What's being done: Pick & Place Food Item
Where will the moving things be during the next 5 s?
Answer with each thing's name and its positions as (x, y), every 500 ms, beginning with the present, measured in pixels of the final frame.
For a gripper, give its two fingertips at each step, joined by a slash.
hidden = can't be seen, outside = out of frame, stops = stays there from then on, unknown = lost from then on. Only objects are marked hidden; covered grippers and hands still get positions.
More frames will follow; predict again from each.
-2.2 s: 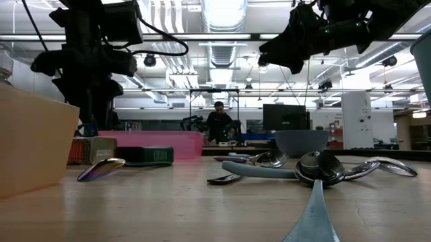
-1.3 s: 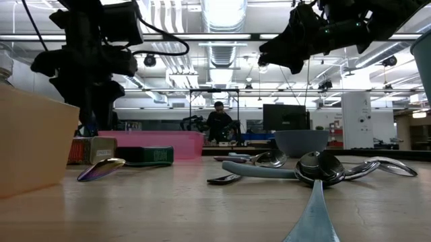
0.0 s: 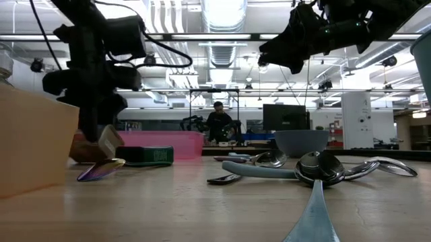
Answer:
red rectangular food tin: (94, 145) (99, 144) (105, 144) (107, 148) stops
robot's left gripper: (108, 146)/(90, 145) (113, 142)/(100, 142) (121, 141)/(125, 139) (119, 141)/(130, 137) (119, 132)/(128, 127) (98, 130)/(110, 125) (95, 130)/(108, 126) (94, 130)/(110, 126) (90, 139)/(105, 136) (88, 143)/(97, 142) (88, 153)/(98, 154)

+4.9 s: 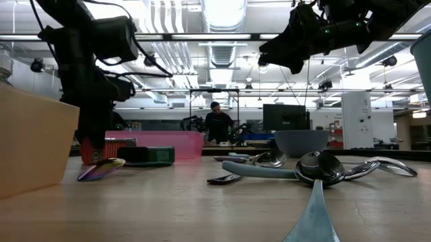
red rectangular food tin: (108, 151) (108, 151) (108, 151) (110, 151) (111, 151) (110, 143) (103, 107) (66, 65) (24, 37) hidden hidden
robot's left gripper: (91, 150)/(100, 150) (95, 150)/(108, 154) (90, 151)/(105, 154) (94, 159)/(106, 162) (99, 156)/(108, 159) (99, 155)/(107, 157) (89, 116)/(100, 112) (65, 73)/(81, 58) outside outside outside

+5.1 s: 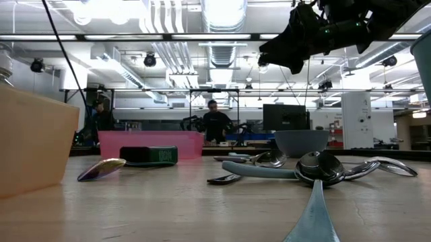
robot's left gripper: outside outside outside outside outside outside outside outside outside (61, 52)/(92, 21) (112, 36)/(128, 20)

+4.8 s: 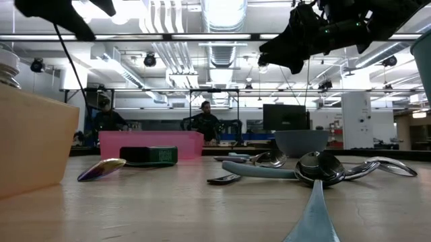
robot's left gripper: (97, 40)/(115, 16) (126, 37)/(147, 33) (136, 55)/(157, 58) (157, 70)/(177, 71) (160, 114)/(181, 107) (145, 129)/(169, 116) (150, 149)/(175, 142) (132, 157)/(155, 157) (128, 158)/(151, 160) (126, 158)/(149, 158) (128, 158)/(145, 159)

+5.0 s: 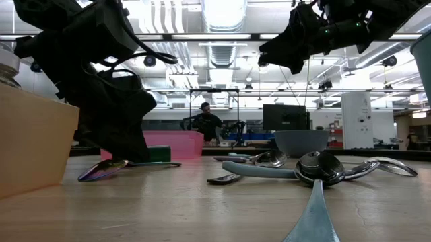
green rectangular food tin: (141, 155) (139, 144) (121, 83) (70, 26) hidden hidden hidden hidden hidden hidden hidden
robot's left gripper: (128, 158)/(145, 159) (126, 147)/(143, 145) (107, 89)/(121, 76) (55, 32)/(77, 8) outside outside outside outside outside outside outside

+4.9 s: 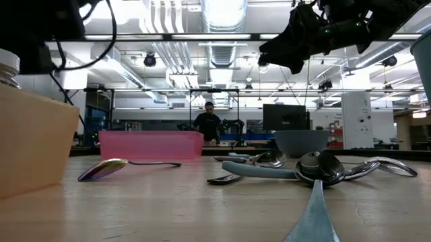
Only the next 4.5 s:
robot's left gripper: outside outside outside outside outside outside (18, 71)/(65, 54) (129, 75)/(139, 60) (149, 63)/(152, 55) (131, 53)/(126, 45)

